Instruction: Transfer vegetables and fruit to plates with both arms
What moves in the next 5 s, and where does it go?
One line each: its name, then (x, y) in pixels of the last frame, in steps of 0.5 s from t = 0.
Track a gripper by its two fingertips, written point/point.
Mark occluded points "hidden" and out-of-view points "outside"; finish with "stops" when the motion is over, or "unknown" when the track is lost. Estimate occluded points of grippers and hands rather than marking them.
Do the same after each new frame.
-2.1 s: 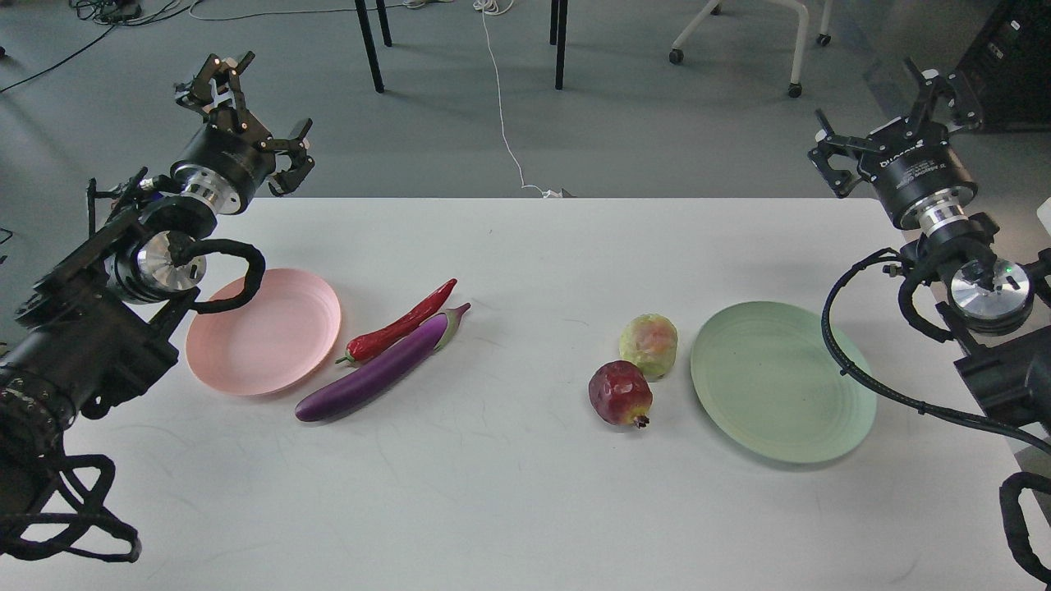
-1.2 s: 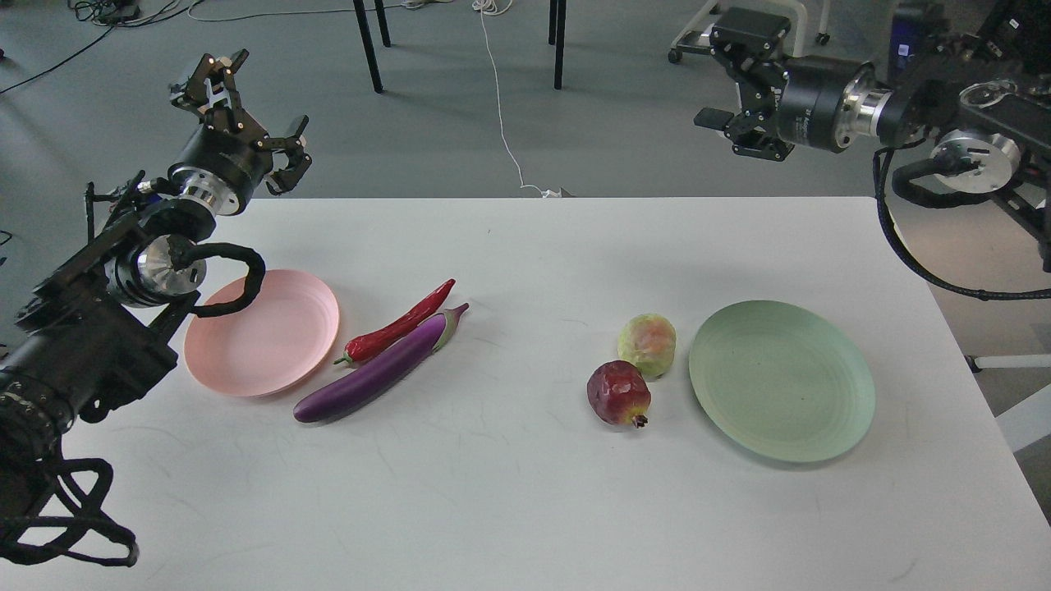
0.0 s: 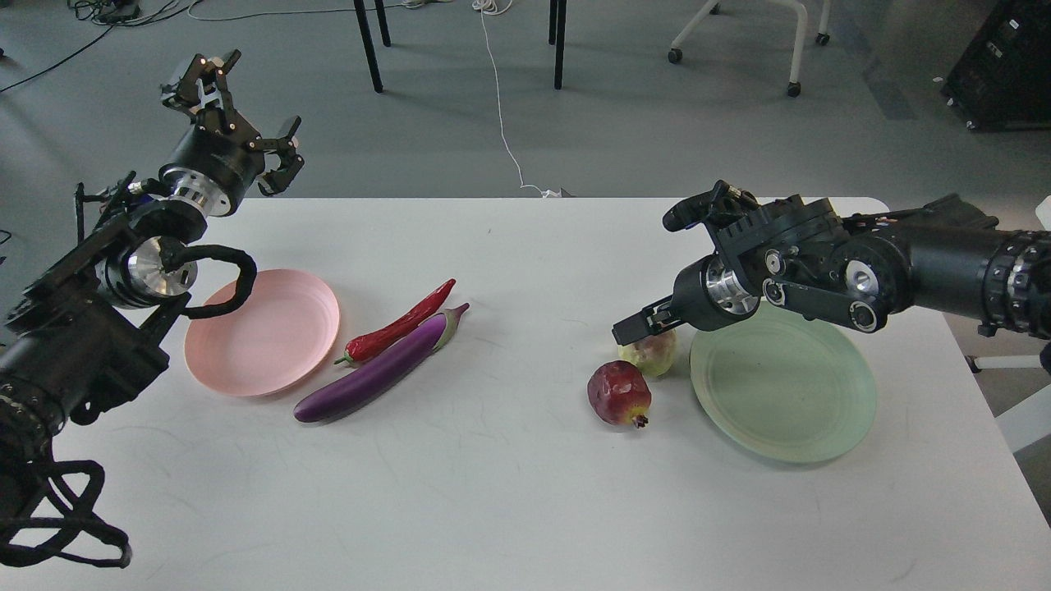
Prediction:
yellow-green round fruit: (647, 346) (640, 319) (750, 297) (802, 350) (782, 341) stops
dark red pomegranate: (619, 394) (619, 394) (619, 394) (619, 394) (619, 394) (619, 394) (617, 394) (653, 333) (770, 377) (764, 404) (764, 404)
robot's left gripper: (239, 57)/(297, 116) (235, 60)/(293, 118) (237, 55)/(296, 114) (238, 56)/(296, 115) (227, 51)/(286, 111) (218, 50)/(278, 110) (203, 49)/(265, 109) (188, 44)/(251, 105) (195, 42)/(258, 103) (213, 51)/(271, 113) (388, 115)/(374, 167)
robot's right gripper: (618, 333)/(666, 314) (625, 319)/(653, 309) (738, 303)/(773, 297) (777, 346)/(833, 336) (701, 289)/(755, 271) (577, 383)/(626, 359) (592, 407)/(633, 380) (624, 344)/(652, 328) (746, 384)/(792, 365) (726, 332)/(779, 320) (758, 105)/(788, 152)

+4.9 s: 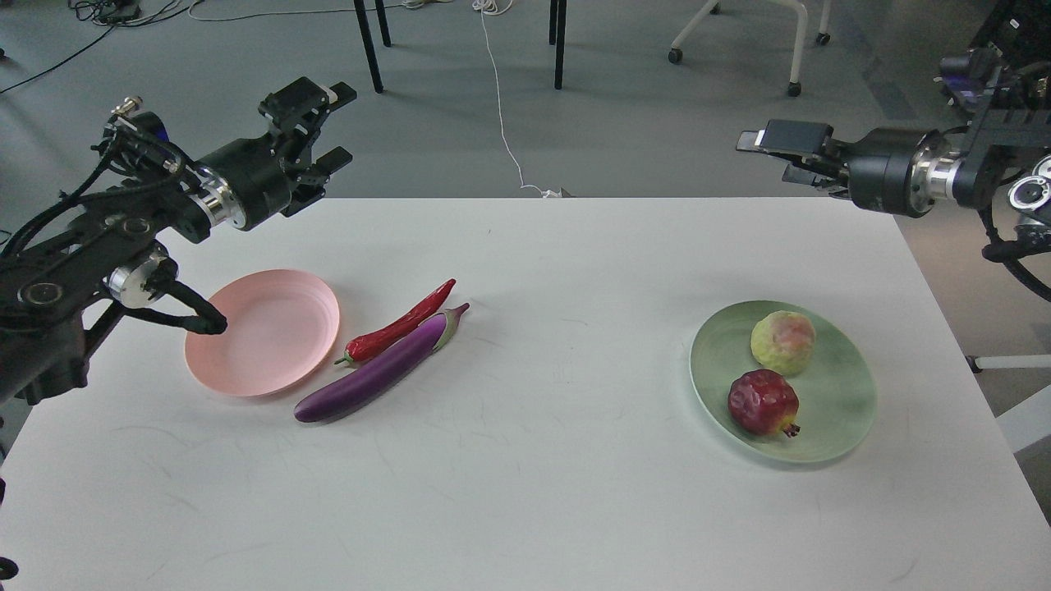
purple eggplant: (381, 369) (381, 369) (381, 369) (378, 366) (386, 347) (254, 324) (244, 339) (255, 344) stops
robot's left gripper: (357, 99)/(355, 158) (475, 272)/(430, 264) (436, 365)/(410, 331) (406, 365)/(394, 350) (410, 341)/(406, 336) (285, 315)/(268, 303) (288, 327)/(251, 304) (418, 282)/(387, 253) (424, 346)/(403, 323) (412, 346)/(390, 325) (408, 342)/(387, 321)
robot's right gripper: (743, 136)/(784, 169) (843, 62)/(812, 133) (884, 98)/(821, 157) (887, 97)/(824, 156) (889, 94)/(826, 153) (883, 91)/(820, 150) (884, 95)/(822, 154) (888, 102)/(826, 160) stops

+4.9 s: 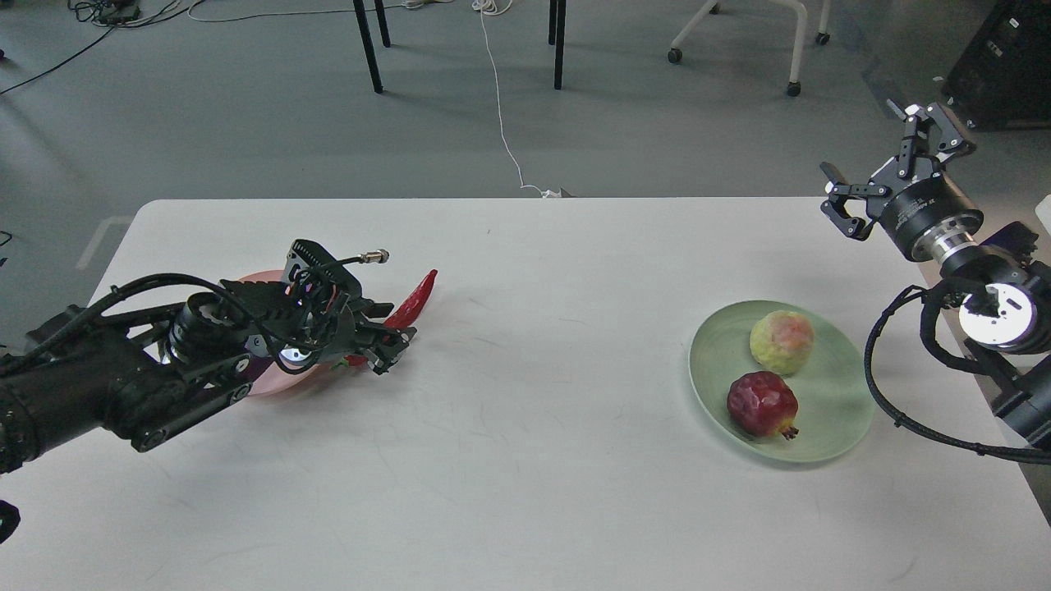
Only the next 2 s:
red chili pepper: (392, 325) (388, 328) (286, 263) (242, 333) (237, 327)
robot's left gripper: (409, 341)/(388, 320) (389, 340)/(386, 337) (285, 277)/(279, 273) (249, 330)/(207, 312) (260, 162)/(213, 181)

